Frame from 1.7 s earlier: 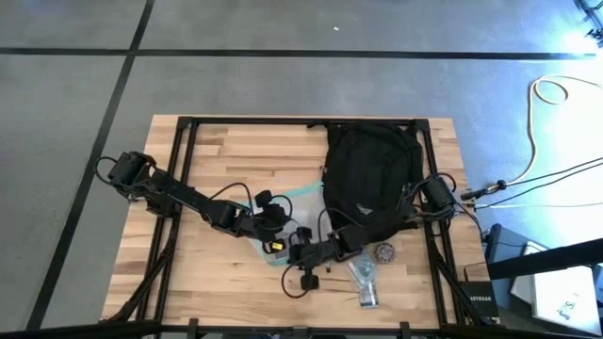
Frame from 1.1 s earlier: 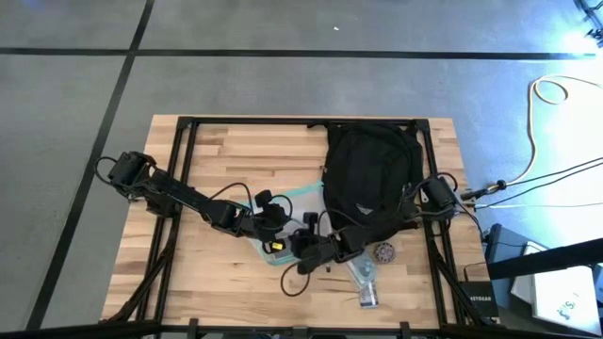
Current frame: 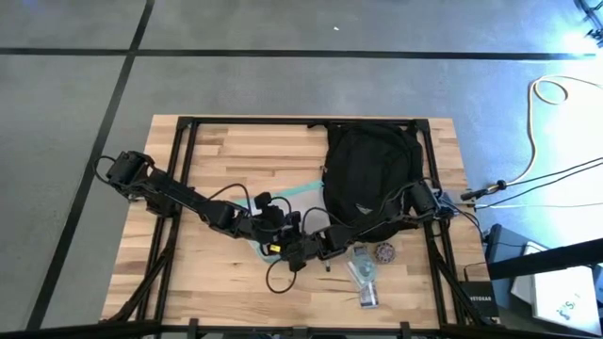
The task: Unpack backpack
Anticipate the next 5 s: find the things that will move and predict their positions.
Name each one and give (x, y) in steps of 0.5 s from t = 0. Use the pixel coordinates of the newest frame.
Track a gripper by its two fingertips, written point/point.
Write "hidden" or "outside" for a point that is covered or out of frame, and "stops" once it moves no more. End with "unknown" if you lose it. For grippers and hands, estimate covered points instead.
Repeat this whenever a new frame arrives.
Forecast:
box of playing cards: hidden hidden hidden hidden (285, 251) (285, 252) (288, 253) (304, 258) (323, 264) (350, 265) (382, 263)
robot's right gripper: (278, 238)/(278, 238) (285, 262)/(285, 262) (289, 264)/(289, 263) (289, 265)/(287, 242) (294, 262)/(291, 238) (295, 266)/(292, 245) (295, 265)/(292, 246) (300, 270)/(297, 250) (318, 283)/(315, 262) (348, 274)/(355, 254) (379, 270)/(393, 255)

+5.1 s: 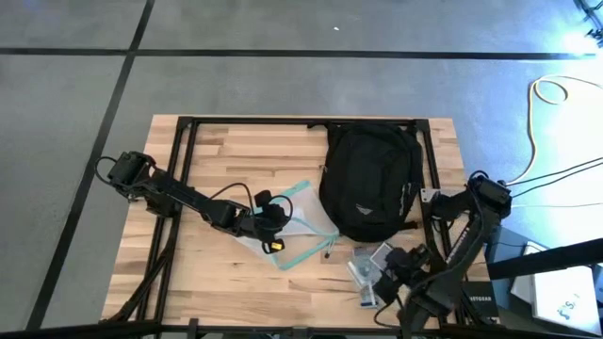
box of playing cards: (388, 263) (399, 280) (399, 283) stops
robot's left gripper: (290, 217)/(290, 217) (290, 217)/(290, 217) (290, 217)/(290, 217) (290, 217)/(290, 217) (291, 217)/(291, 217) (292, 221)/(292, 221) (296, 230)/(296, 230) (300, 233)/(300, 233) (304, 239)/(304, 239) (303, 240)/(303, 240) (301, 232)/(302, 243)
robot's right gripper: (383, 270)/(398, 257) (392, 286)/(407, 274) (392, 291)/(405, 279) (393, 290)/(407, 278) (386, 287)/(402, 269) (313, 276)/(318, 253) (293, 271)/(293, 251) (286, 260)/(289, 240) (289, 254)/(289, 235) (290, 245)/(288, 228) (290, 245)/(289, 227)

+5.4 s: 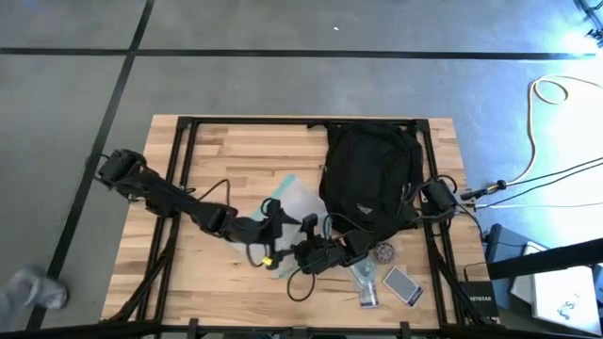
translucent mesh pouch with teal trim: (282, 224) (280, 222) (278, 220) (277, 217) (274, 212) stops
robot's left gripper: (301, 226)/(302, 250) (270, 210)/(274, 233) (243, 203)/(250, 223) (240, 198)/(248, 217) stops
robot's right gripper: (289, 244)/(289, 226) (285, 244)/(286, 225) (282, 248)/(282, 228) (276, 251)/(276, 231) (266, 239)/(270, 220) (273, 238)/(276, 219) (284, 246)/(286, 227) (300, 259)/(303, 240) (303, 260)/(306, 241) (291, 252)/(295, 233) (290, 243)/(295, 224)

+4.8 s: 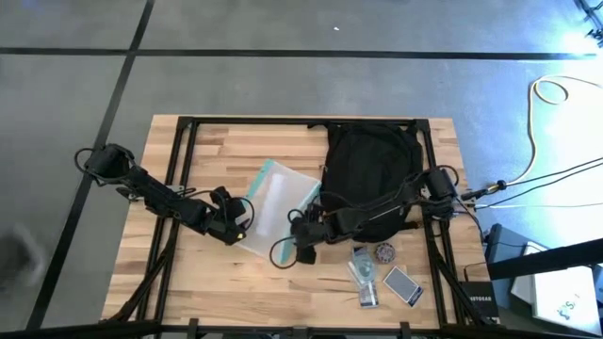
robot's right gripper: (294, 245)/(299, 226) (288, 244)/(294, 221) (282, 245)/(288, 222) (283, 242)/(287, 221) (288, 243)/(291, 226) (286, 251)/(288, 235) (275, 241)/(283, 221) (272, 243)/(282, 223) (281, 239)/(292, 222) (274, 236)/(283, 223) (276, 231)/(284, 218)

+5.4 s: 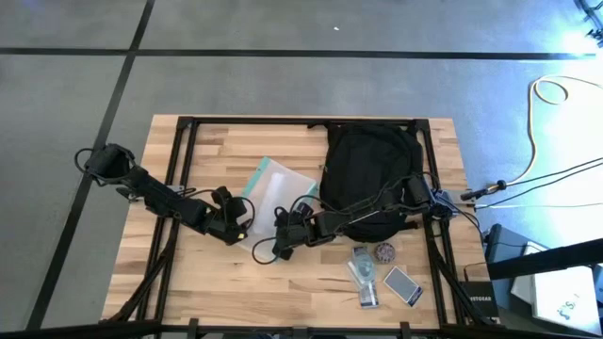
robot's right gripper: (278, 233)/(284, 223) (284, 234)/(288, 226) (303, 244)/(306, 235) (339, 259)/(343, 250) (343, 272)/(347, 263) (340, 278)/(341, 268) (340, 272)/(339, 263) (338, 275)/(337, 265) (338, 275)/(338, 264) (335, 274)/(335, 259) (309, 252)/(311, 238)

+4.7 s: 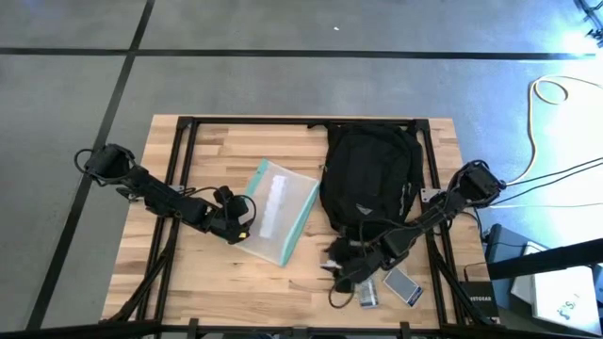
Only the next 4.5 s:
long white packet: (272, 206) (272, 206) (271, 206) (275, 206) (278, 205) (281, 205) (283, 205) (286, 205) (290, 208) (297, 217)
robot's left gripper: (245, 199)/(253, 217) (245, 199)/(254, 217) (247, 199)/(254, 218) (257, 196)/(261, 216) (264, 193)/(269, 212) (266, 200)/(272, 218) stops
robot's right gripper: (321, 267)/(323, 253) (297, 246)/(300, 233) (280, 243)/(282, 229) (284, 243)/(286, 230) (284, 245)/(286, 231) (290, 244)/(293, 231) (283, 236)/(288, 223) (284, 224)/(291, 212) (291, 227)/(297, 216) (312, 238)/(317, 225)

